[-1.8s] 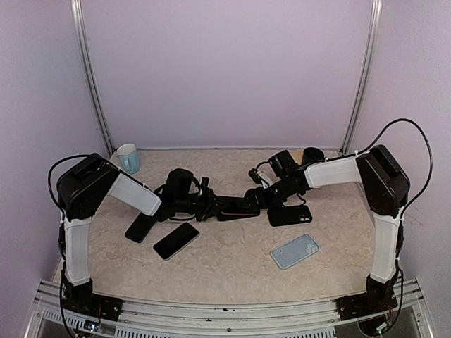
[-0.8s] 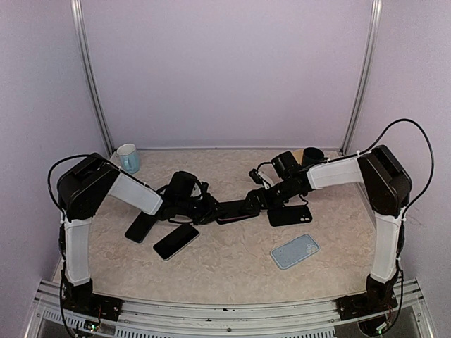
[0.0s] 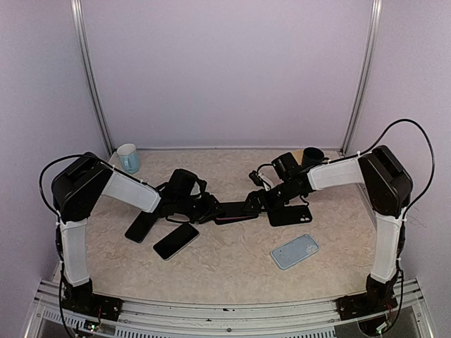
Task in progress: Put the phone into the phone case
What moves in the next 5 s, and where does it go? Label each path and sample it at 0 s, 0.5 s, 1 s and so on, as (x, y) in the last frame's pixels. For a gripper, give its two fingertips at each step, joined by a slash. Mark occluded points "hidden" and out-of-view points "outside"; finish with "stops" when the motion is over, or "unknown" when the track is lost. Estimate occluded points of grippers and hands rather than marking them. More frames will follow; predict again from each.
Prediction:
black phone: (235, 210) (235, 210) (235, 211) (235, 211) (234, 211) (233, 210) (232, 210) (232, 209) (235, 203) (238, 202) (241, 202)
black phone case: (235, 213) (235, 213) (235, 213) (235, 213) (235, 214) (234, 213) (233, 213) (233, 212) (236, 206) (239, 205) (241, 205)
robot's left gripper: (217, 216)/(225, 211) (217, 216)/(224, 211) (218, 216)/(221, 213) (218, 216)/(221, 213) (218, 216)/(220, 213) (218, 213)/(219, 211) (218, 212)/(219, 210) (217, 212)/(218, 210) (219, 205)/(220, 204) (221, 203)/(222, 202) (224, 206)/(225, 205)
robot's right gripper: (241, 212)/(257, 210) (241, 212)/(257, 210) (241, 212)/(257, 211) (241, 212)/(257, 211) (240, 212)/(256, 211) (243, 211)/(258, 211) (247, 209)/(262, 209) (246, 209)/(261, 210) (245, 208)/(259, 210) (244, 203)/(255, 206) (245, 199)/(253, 202)

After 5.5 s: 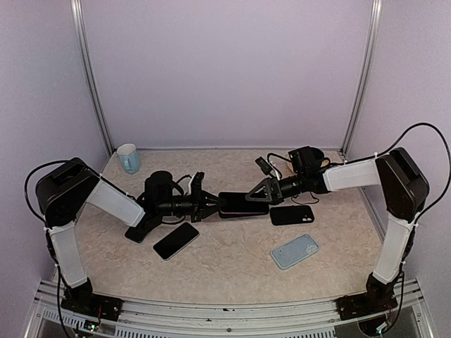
robot's left gripper: (225, 204)/(226, 203) (228, 204)/(229, 203) (228, 204)/(229, 202) (228, 204)/(229, 202) (229, 203)/(229, 202) (229, 203)/(229, 202) (228, 203)/(229, 200) (224, 199)/(226, 192) (221, 195)/(223, 187) (218, 195)/(221, 187) (215, 197)/(222, 186)

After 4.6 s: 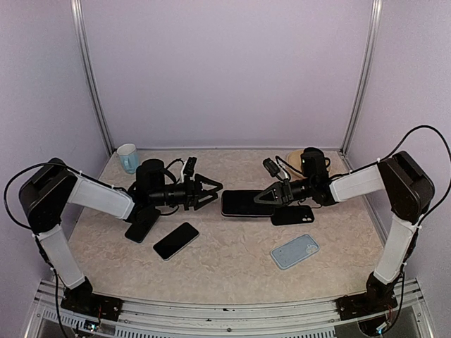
black phone: (247, 203) (247, 203) (248, 201) (249, 202) (250, 202) (251, 203) (251, 204) (250, 204) (249, 200) (249, 195) (249, 192)
black phone case: (247, 204) (247, 203) (248, 202) (249, 203) (250, 203) (251, 203) (251, 204) (250, 204) (249, 200) (249, 195) (249, 192)
robot's left gripper: (217, 196)/(221, 187) (215, 197)/(222, 185) (214, 198)/(222, 186) (218, 196)/(227, 185) (225, 198)/(231, 191) (228, 195)/(229, 194) (228, 195)/(229, 194) (226, 197)/(231, 192) (226, 200)/(232, 193) (227, 200)/(232, 195) (228, 203)/(234, 198)
robot's right gripper: (254, 201)/(254, 201) (254, 201)/(254, 201) (255, 199)/(255, 199) (256, 200)/(256, 201) (257, 200)/(257, 201) (258, 201)/(257, 201) (258, 201)/(258, 201) (257, 201)/(257, 201) (257, 196)/(256, 197) (256, 192)/(256, 193) (256, 187)/(256, 188)

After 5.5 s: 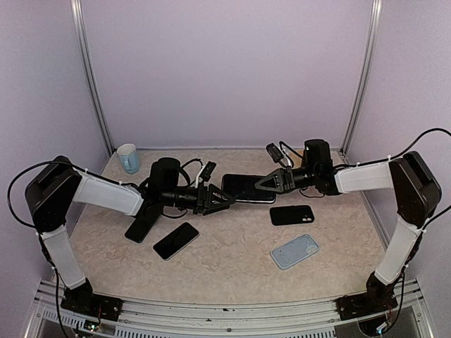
black phone: (249, 189) (249, 190) (250, 192) (251, 191) (252, 191) (252, 192) (252, 193) (253, 193) (254, 192) (256, 187) (255, 181)
black phone case: (249, 189) (249, 190) (250, 192) (251, 191) (252, 191) (252, 192) (252, 193) (253, 193) (254, 192) (256, 187) (255, 181)
robot's left gripper: (229, 206)/(234, 201) (230, 207)/(232, 205) (227, 207)/(233, 202) (222, 203)/(231, 197) (231, 199)/(234, 197) (232, 200)/(233, 198) (232, 195)/(237, 190) (238, 196)/(239, 195) (239, 194)/(239, 194) (241, 190)/(241, 190) (240, 185)/(240, 185)
robot's right gripper: (256, 186)/(256, 186) (257, 188)/(257, 188) (257, 190)/(257, 190) (258, 187)/(258, 188) (259, 189)/(259, 190) (260, 190)/(260, 191) (260, 190)/(259, 191) (260, 190)/(260, 191) (261, 189)/(260, 190) (265, 183)/(263, 186) (266, 182)/(264, 186)

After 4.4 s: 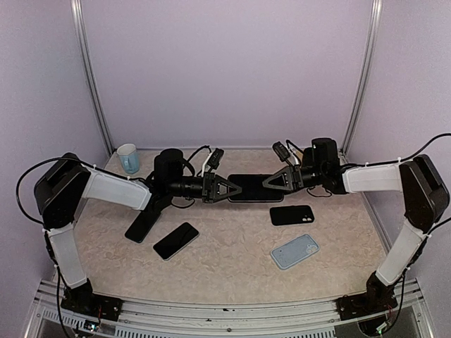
black phone: (256, 188) (255, 182) (254, 175) (251, 167) (252, 167) (253, 168) (252, 172) (256, 167) (259, 170) (263, 173) (267, 178)
black phone case: (256, 188) (255, 182) (254, 175) (251, 167) (252, 167) (253, 168) (252, 172) (256, 167) (259, 170) (263, 173) (267, 178)
robot's left gripper: (240, 191)/(241, 191) (240, 186)/(241, 185) (239, 180)/(239, 179) (238, 173)/(238, 172) (239, 172)/(239, 171) (240, 176)/(240, 175) (239, 182)/(241, 176) (239, 189)/(240, 185) (238, 190)/(238, 190) (216, 190)/(221, 184) (218, 170)/(224, 173)
robot's right gripper: (264, 184)/(262, 187) (266, 182)/(264, 186) (266, 181)/(265, 185) (266, 176)/(267, 180) (265, 167)/(265, 171) (262, 163)/(262, 164) (261, 167)/(261, 167) (264, 161)/(265, 162) (265, 163)/(265, 163) (270, 162)/(270, 162) (273, 172)/(274, 172)

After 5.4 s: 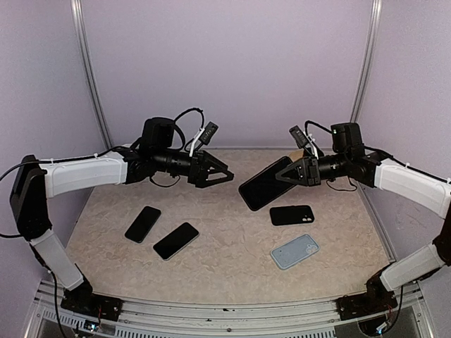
black phone: (268, 184) (267, 193) (265, 197) (261, 197) (256, 187) (255, 171) (257, 164) (254, 161) (254, 159) (252, 159) (245, 161)
black phone case: (268, 184) (267, 193) (265, 197) (261, 197) (256, 187) (255, 171) (257, 164) (254, 161) (254, 159) (252, 159) (245, 161)
robot's left gripper: (227, 169)/(232, 177) (243, 187)/(247, 198) (247, 201)/(248, 205) (247, 207)/(247, 208) (239, 194)/(240, 194) (243, 183)/(244, 183) (247, 180)/(247, 180) (245, 178)/(245, 178) (244, 177)/(245, 176) (243, 177)/(243, 177) (235, 180)/(235, 179)
robot's right gripper: (277, 176)/(277, 176) (275, 186)/(274, 185) (271, 190)/(271, 189) (271, 191)/(270, 188) (270, 181)/(272, 179) (271, 175)/(274, 174) (266, 172)/(269, 172) (256, 185)/(256, 184) (255, 183)/(255, 183) (257, 184)/(257, 184) (267, 180)/(265, 177)

